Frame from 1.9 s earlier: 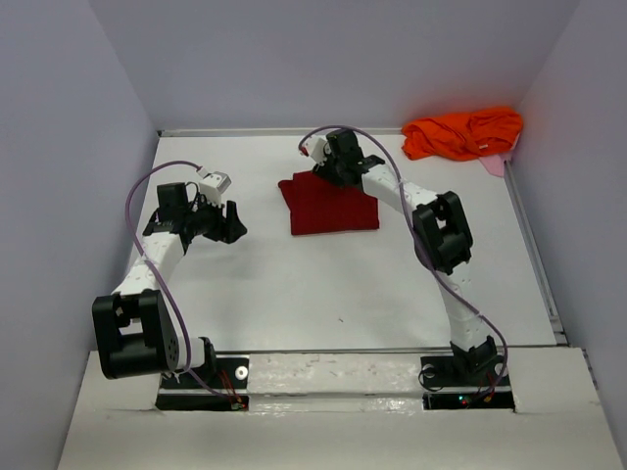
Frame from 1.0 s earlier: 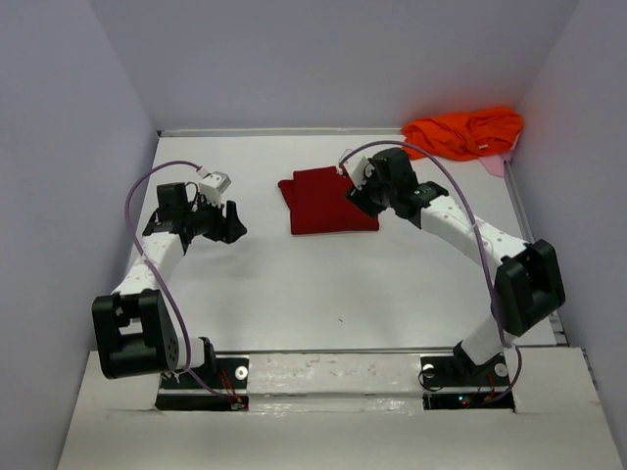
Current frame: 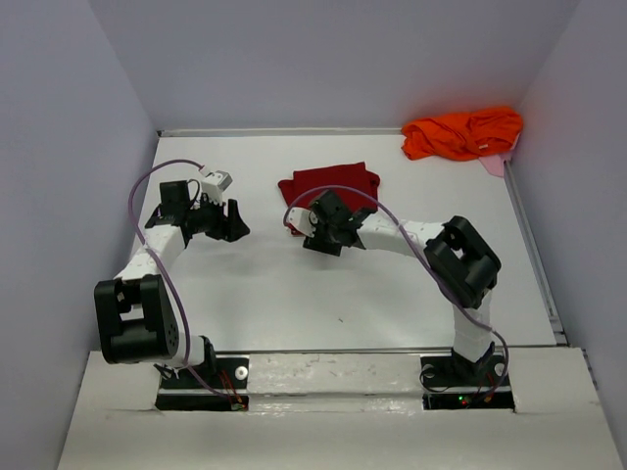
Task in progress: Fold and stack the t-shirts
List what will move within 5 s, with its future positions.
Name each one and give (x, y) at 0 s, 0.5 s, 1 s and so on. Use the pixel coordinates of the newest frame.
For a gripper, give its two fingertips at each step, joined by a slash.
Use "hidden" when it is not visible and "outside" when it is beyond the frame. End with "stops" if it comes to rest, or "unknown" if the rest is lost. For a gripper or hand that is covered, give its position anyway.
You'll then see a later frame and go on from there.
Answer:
left gripper: (232, 242)/(250, 231) (232, 242)/(250, 231) (246, 219)/(262, 215) (266, 221)/(277, 217) (279, 211)/(289, 204) (282, 211)/(292, 203) (281, 216)/(291, 210) (282, 219)/(292, 214) (289, 217)/(296, 211) (300, 217)/(304, 209) (307, 218)/(309, 212)
right gripper: (304, 247)/(339, 256) (306, 237)/(311, 239) (305, 235)/(310, 237) (305, 233)/(310, 235) (305, 231)/(310, 233) (302, 221)/(307, 223) (302, 218)/(307, 220) stops

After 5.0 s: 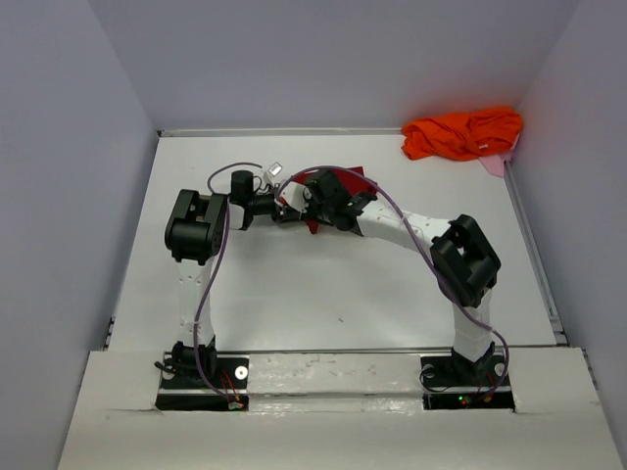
dark red folded t-shirt: (331, 195) (330, 197) (329, 206) (328, 208) (328, 206) (327, 200) (325, 197) (322, 194) (321, 190) stops
left gripper: (307, 218)/(309, 212) (298, 218)/(298, 211) (270, 199)/(275, 193) (264, 195)/(269, 189) (264, 196)/(270, 190) (265, 198)/(271, 193) (272, 209)/(278, 203) (276, 218)/(282, 211) (280, 221)/(287, 213) (284, 218)/(291, 210) (286, 218)/(292, 207)
right gripper: (302, 215)/(307, 217) (303, 217)/(307, 219) (309, 237)/(333, 244) (309, 250)/(342, 259) (313, 254)/(340, 258) (316, 247)/(324, 248) (311, 239)/(316, 241) (307, 230)/(312, 232) (307, 218)/(312, 220) (306, 213)/(311, 215) (304, 209)/(308, 211)

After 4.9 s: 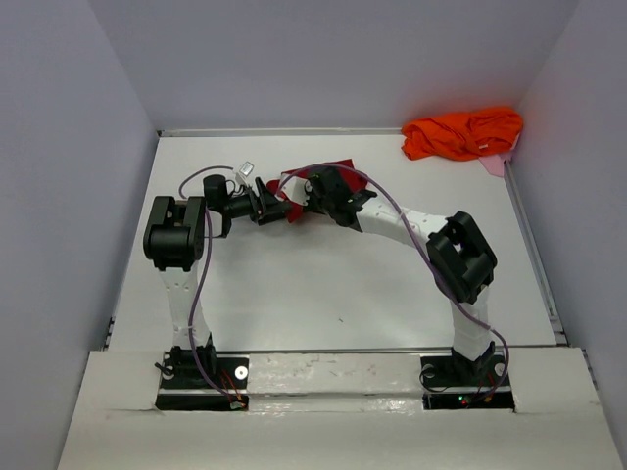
dark red folded t-shirt: (319, 188) (319, 188) (319, 189) (320, 191) (318, 191) (296, 181) (259, 163) (209, 153) stops
left gripper: (286, 217)/(292, 208) (287, 219)/(294, 206) (290, 221)/(295, 205) (290, 217)/(296, 205) (286, 206)/(290, 200) (271, 187)/(273, 185) (233, 170)/(235, 167) (185, 172)/(187, 169) (172, 165)/(182, 160) (182, 152)/(196, 146) (213, 163)/(227, 157)
right gripper: (304, 210)/(309, 211) (303, 209)/(308, 211) (304, 210)/(309, 212) (307, 214)/(314, 217) (305, 223)/(332, 231) (314, 235)/(351, 246) (318, 240)/(355, 251) (320, 245)/(357, 256) stops

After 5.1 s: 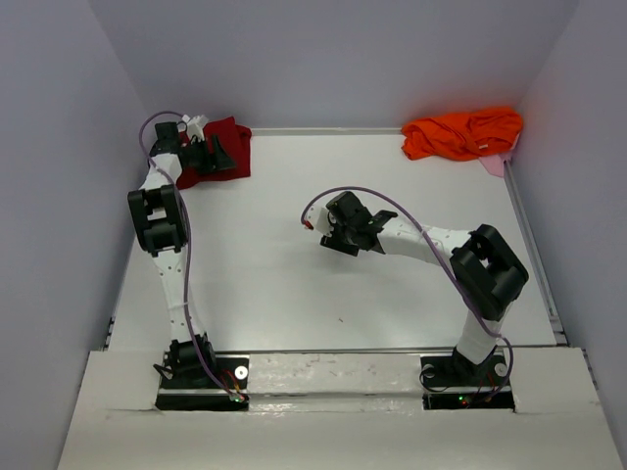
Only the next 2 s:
left gripper: (221, 170)/(236, 164) (220, 173)/(232, 163) (214, 184)/(225, 161) (234, 226)/(243, 202) (236, 229)/(245, 205)
right gripper: (320, 245)/(357, 256) (331, 232)/(363, 247) (370, 189)/(389, 221) (404, 194)/(414, 230) (415, 195)/(422, 233)

